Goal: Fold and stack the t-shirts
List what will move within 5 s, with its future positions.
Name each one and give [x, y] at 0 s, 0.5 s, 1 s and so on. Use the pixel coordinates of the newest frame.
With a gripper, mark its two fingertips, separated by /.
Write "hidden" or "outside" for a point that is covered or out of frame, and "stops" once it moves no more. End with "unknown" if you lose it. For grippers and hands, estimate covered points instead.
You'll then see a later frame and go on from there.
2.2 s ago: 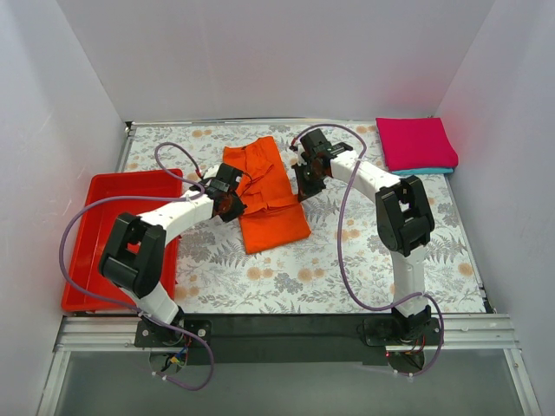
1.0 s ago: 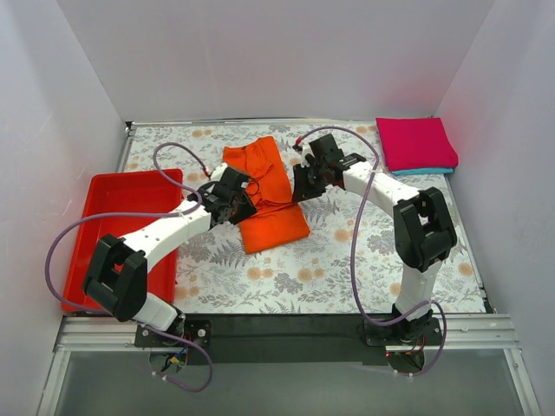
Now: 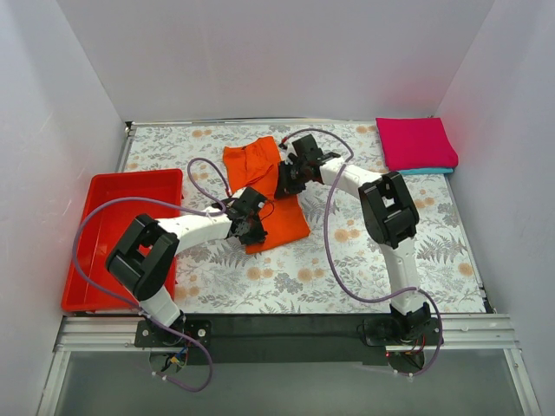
orange t-shirt: [266, 195] [269, 206] [272, 216] [273, 222] stops
robot's left gripper: [260, 242]/[265, 240] [261, 247]/[266, 246] [250, 269]/[256, 267] [246, 237]/[253, 232] [245, 224]/[249, 221] [250, 251]/[255, 248] [244, 277]/[248, 273] [229, 274]/[244, 264] [235, 277]/[246, 271] [241, 276]/[245, 275] [242, 277]/[245, 275]
robot's right gripper: [275, 196]/[278, 196] [288, 213]/[295, 213] [299, 263]/[305, 262] [294, 226]/[299, 225] [298, 222]/[301, 222] [281, 265]/[283, 263] [290, 279]/[291, 278] [294, 265]/[300, 261] [307, 268]/[319, 265] [302, 273]/[314, 270] [299, 275]/[309, 272]

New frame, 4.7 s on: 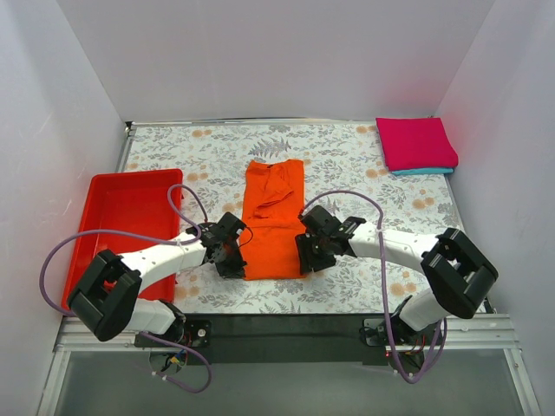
orange t-shirt: [273, 221] [273, 221] [272, 230] [278, 252] [279, 234] [280, 224] [280, 221] stops
robot's left gripper: [241, 276]/[245, 275] [242, 278]/[245, 276] [241, 284]/[244, 282] [243, 303]/[246, 301] [246, 250]/[249, 249] [244, 223]/[247, 221] [243, 211]/[246, 210] [242, 209]/[244, 207] [243, 208]/[246, 206] [227, 214]/[248, 202] [248, 213]/[255, 210]
robot's right gripper: [302, 272]/[313, 270] [299, 276]/[309, 273] [306, 276]/[308, 276] [323, 303]/[324, 303] [322, 246]/[323, 246] [311, 207]/[312, 207] [307, 194]/[308, 194] [303, 195]/[304, 194] [305, 199]/[306, 198] [302, 192]/[312, 188] [290, 200]/[295, 198]

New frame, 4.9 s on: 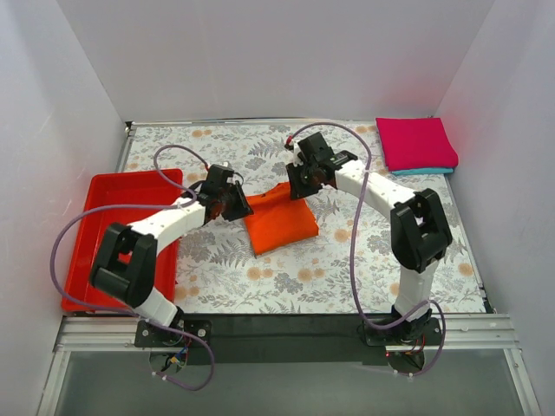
robot's left gripper: [246, 214]/[253, 211] [247, 199]/[258, 194] [249, 195]/[259, 190] [246, 195]/[257, 188] [258, 217]/[268, 211] [252, 249]/[257, 245] [248, 221]/[267, 216] [295, 220]/[312, 226] [309, 229]/[319, 234] [300, 236]/[303, 238] [302, 235]/[305, 236]
robot's right gripper: [291, 198]/[297, 196] [290, 185]/[296, 185] [280, 179]/[285, 180] [292, 183]/[295, 185] [283, 217]/[286, 217] [291, 233]/[293, 234] [310, 207]/[323, 206] [363, 200]/[393, 206] [362, 217]/[389, 224] [335, 223]/[355, 234] [308, 216]/[322, 228]

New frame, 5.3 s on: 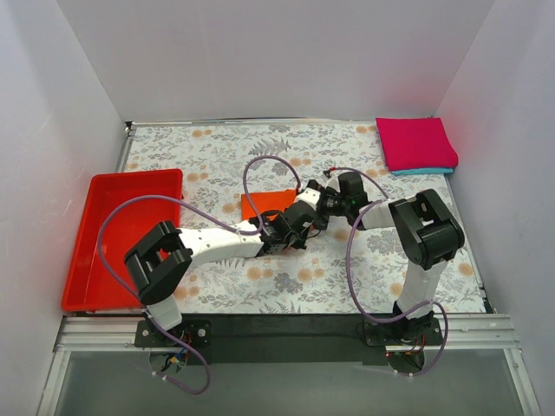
orange t-shirt: [273, 222] [271, 224] [308, 192] [352, 164] [376, 150] [389, 143] [398, 134] [405, 135] [409, 139] [413, 139] [415, 139]
robot's left gripper: [302, 235]/[305, 236] [303, 233]/[307, 234] [268, 211]/[296, 212] [225, 214]/[253, 207] [227, 229]/[254, 221] [235, 228]/[260, 221] stops
robot's right gripper: [286, 212]/[299, 223] [285, 220]/[288, 222] [315, 187]/[317, 187] [373, 155]/[375, 154] [388, 135]/[390, 134] [399, 130]/[401, 129] [406, 119]/[408, 118] [417, 118]/[419, 117] [419, 135]/[421, 134] [423, 136]/[432, 130] [424, 138]/[446, 125]

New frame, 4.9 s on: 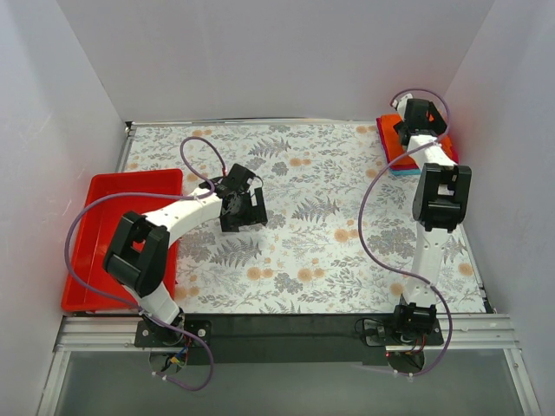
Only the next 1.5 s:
robot's left gripper: [239, 230]/[264, 224] [222, 203]/[254, 194] [173, 201]/[206, 184] [146, 221]/[174, 199]
robot's right gripper: [423, 141]/[444, 128] [437, 105]/[479, 102] [416, 174]/[458, 178] [422, 199]/[467, 202]

